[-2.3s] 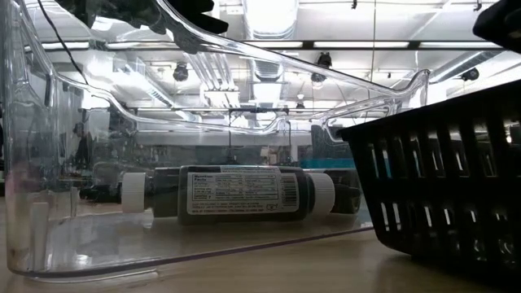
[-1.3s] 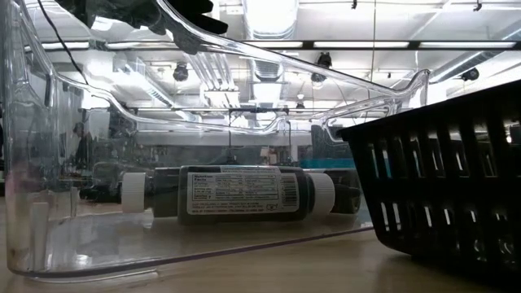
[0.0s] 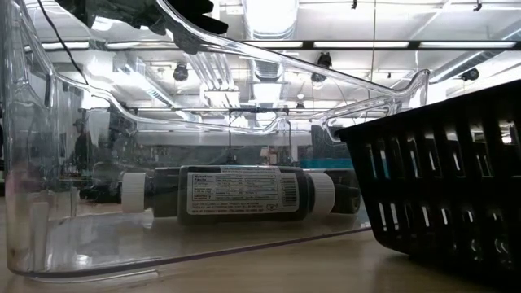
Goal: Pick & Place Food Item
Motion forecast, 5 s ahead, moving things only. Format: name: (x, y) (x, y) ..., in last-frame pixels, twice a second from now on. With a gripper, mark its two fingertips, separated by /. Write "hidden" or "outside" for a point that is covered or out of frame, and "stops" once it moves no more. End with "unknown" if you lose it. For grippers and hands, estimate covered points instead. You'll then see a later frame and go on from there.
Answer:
clear plastic bin: (216, 151) (216, 151) (216, 151) (197, 151) (195, 151) (195, 151) (195, 151) (195, 151) (195, 151) (190, 149) (181, 147)
round cream-colored food item: hidden hidden (508, 62) (475, 75) (490, 77) (514, 61) (519, 73) (519, 72) (519, 70) hidden hidden
dark bottle with black tip: (260, 195) (260, 195) (260, 195) (240, 194) (239, 194) (239, 194) (239, 194) (239, 194) (239, 194) (234, 194) (227, 194)
dark bottle with green tip: (186, 192) (186, 192) (186, 192) (166, 192) (164, 192) (164, 192) (164, 192) (164, 192) (164, 192) (158, 192) (148, 192)
dark squeeze bottle: (287, 191) (287, 191) (287, 191) (275, 191) (273, 191) (273, 191) (273, 191) (273, 191) (273, 191) (263, 191) (248, 190)
robot's right gripper: outside outside (510, 83)/(510, 83) (455, 100)/(454, 100) (477, 112)/(477, 112) outside outside outside outside outside/(506, 116) (439, 71)/(396, 85)

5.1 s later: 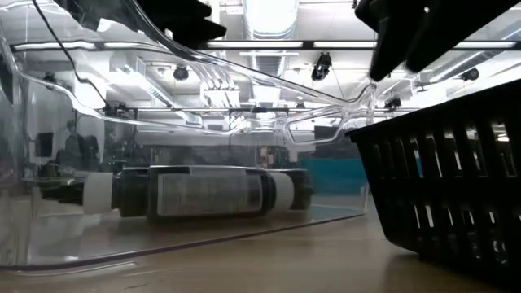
dark bottle with red tip: hidden hidden hidden hidden hidden hidden hidden (369, 120) (348, 72) (308, 71) (275, 110)
robot's left gripper: (226, 32)/(211, 13) (192, 32)/(170, 6) (191, 40)/(171, 13) (191, 40)/(172, 15) (191, 40)/(171, 16) (191, 40)/(171, 16) (191, 40)/(171, 16) (192, 39)/(172, 16) (193, 39)/(173, 17) stops
robot's right gripper: (409, 71)/(377, 79) (389, 85)/(370, 80) (412, 114)/(396, 106) (427, 148)/(412, 143) (446, 183)/(418, 174) (435, 196)/(412, 187) (423, 178)/(418, 177) (383, 128)/(381, 129) (341, 56)/(338, 60) (296, 40)/(291, 45) (282, 90)/(276, 94)

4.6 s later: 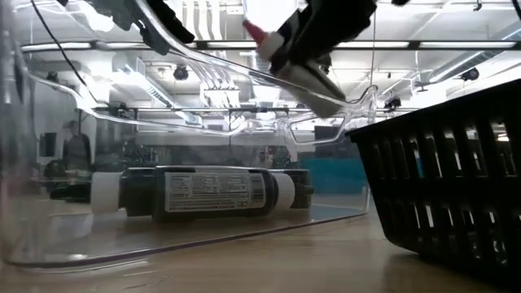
dark bottle with black tip: (229, 194) (233, 195) (237, 196) stops
dark bottle with green tip: (153, 192) (146, 191) (138, 190) (133, 190) stops
dark bottle with red tip: (300, 74) (268, 119) (237, 165) (219, 192) stops
robot's left gripper: (194, 41)/(175, 19) (194, 41)/(175, 20) (194, 41)/(175, 20) (202, 33)/(186, 13) (187, 24)/(172, 4) (167, 56)/(158, 38) (163, 66)/(153, 52) (152, 65)/(139, 50) (143, 77)/(132, 62) (155, 100)/(157, 88) (202, 125)/(213, 117)
robot's right gripper: (292, 61)/(286, 65) (287, 95)/(280, 98) (291, 87)/(269, 99) (253, 27)/(233, 45) outside outside (393, 15)/(374, 29) (413, 34)/(393, 48) (413, 56)/(394, 67) (411, 57)/(393, 68) (408, 56)/(392, 66)

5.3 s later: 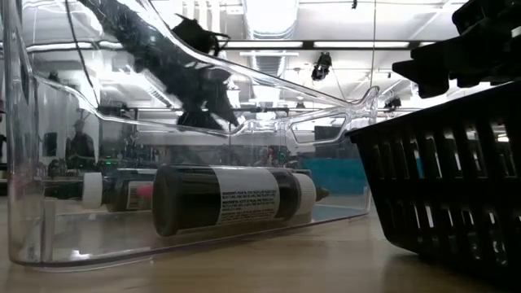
red-tipped bottle with pink label: hidden hidden hidden hidden hidden hidden hidden hidden hidden (269, 105) (247, 57)
robot's left gripper: (226, 137)/(237, 126) (228, 150)/(244, 143) (234, 162)/(252, 157) (228, 169)/(247, 166) (231, 182)/(251, 177) (228, 188)/(247, 185) (233, 187)/(244, 185) (238, 186)/(244, 185) (241, 164)/(246, 162) (271, 106)/(274, 103) (248, 58)/(249, 54)

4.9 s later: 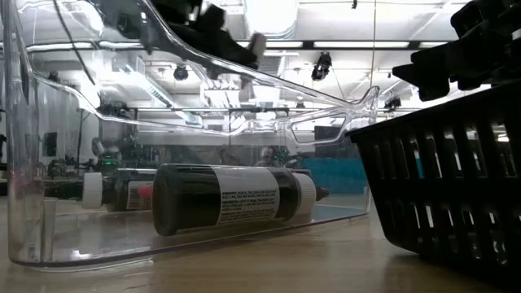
red-tipped bottle with pink label: (252, 59) (227, 51) (217, 59) (206, 67) (202, 72) (194, 84) (189, 90) (188, 87) (178, 93) (168, 113) (165, 118)
robot's left gripper: (255, 64)/(256, 60) (232, 55)/(231, 50) (222, 47)/(219, 40) (208, 53)/(203, 44) (207, 82)/(201, 72) (195, 103)/(186, 93) (192, 101)/(181, 91) (192, 100)/(181, 91) (177, 106)/(163, 96) (168, 117)/(152, 105) (166, 136)/(144, 120)

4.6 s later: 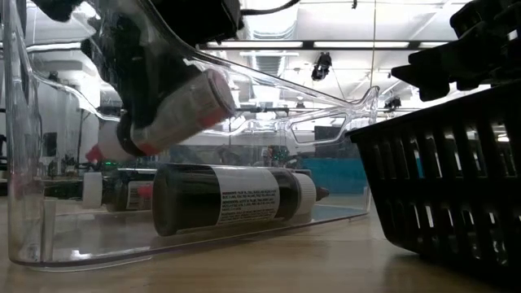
red-tipped bottle with pink label: (166, 117) (165, 118) (153, 145) (140, 173) (130, 195) stops
robot's left gripper: (166, 129)/(150, 118) (169, 136)/(143, 118) (191, 139)/(153, 113) (237, 88)/(216, 71) (214, 83)/(209, 79) (171, 128)/(174, 115) (151, 154)/(161, 136) (134, 192)/(148, 177) (135, 194)/(146, 176) (141, 191)/(151, 173) (139, 197)/(147, 181)

